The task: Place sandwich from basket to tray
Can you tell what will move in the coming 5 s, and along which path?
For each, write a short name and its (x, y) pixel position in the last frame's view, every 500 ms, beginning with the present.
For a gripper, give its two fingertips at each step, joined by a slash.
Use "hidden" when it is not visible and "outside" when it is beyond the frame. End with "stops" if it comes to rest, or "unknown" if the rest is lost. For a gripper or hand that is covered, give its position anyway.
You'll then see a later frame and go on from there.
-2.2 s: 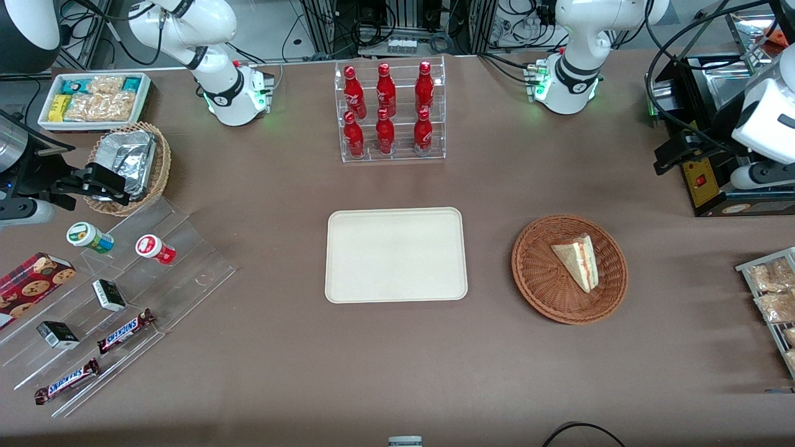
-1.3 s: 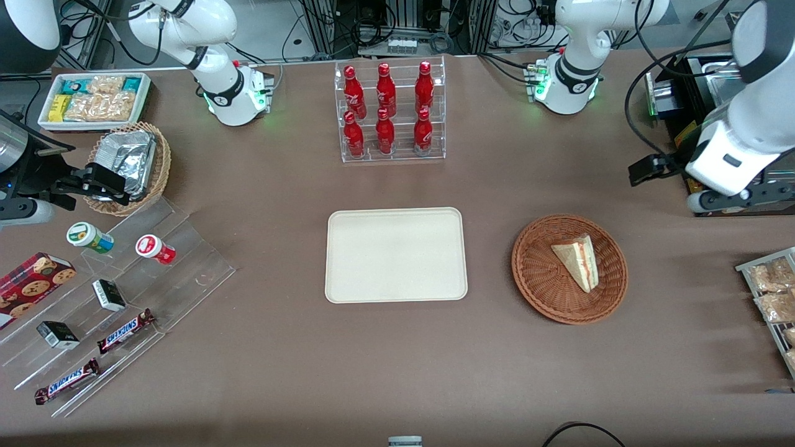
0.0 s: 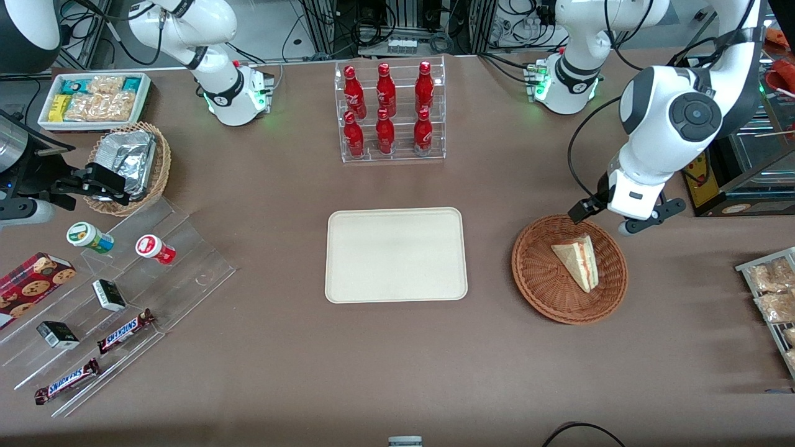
triangular sandwich: (578, 261) (578, 261) (578, 261) (578, 261) (578, 261) (589, 256) (600, 249) (564, 243) (514, 243) (476, 248) (450, 255)
gripper: (576, 222)/(609, 206) (571, 244)/(600, 227) (574, 252)/(601, 234) (569, 252)/(595, 235) (574, 249)/(584, 242) (580, 247)/(585, 244) (603, 230)/(607, 227) (566, 220)/(572, 219) (515, 216)/(520, 216) (471, 221)/(476, 220) (450, 235)/(455, 234)

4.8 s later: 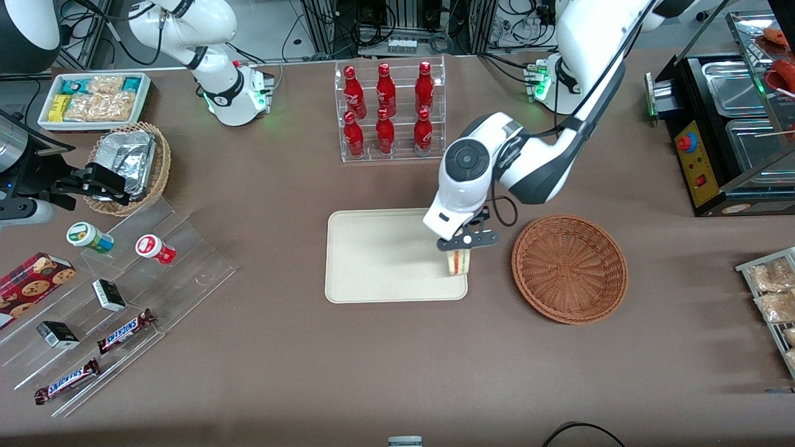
triangular sandwich: (457, 252) (438, 259) (424, 264) stops
gripper: (456, 229)/(461, 228) (435, 238)/(440, 237) (425, 246)/(430, 246) (423, 246)/(429, 246) (412, 246)/(441, 244) (423, 240)/(458, 235) (452, 235)/(491, 225) (489, 230)/(533, 220) (546, 214)/(593, 203) (599, 196)/(649, 187) (660, 169)/(714, 160)

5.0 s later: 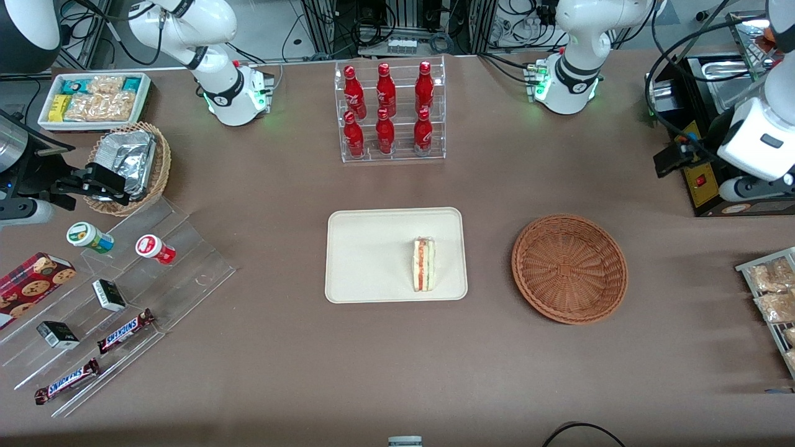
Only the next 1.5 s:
gripper: (660, 172)/(714, 162) (645, 162)/(697, 154) (636, 172)/(687, 166) (647, 159)/(699, 152)

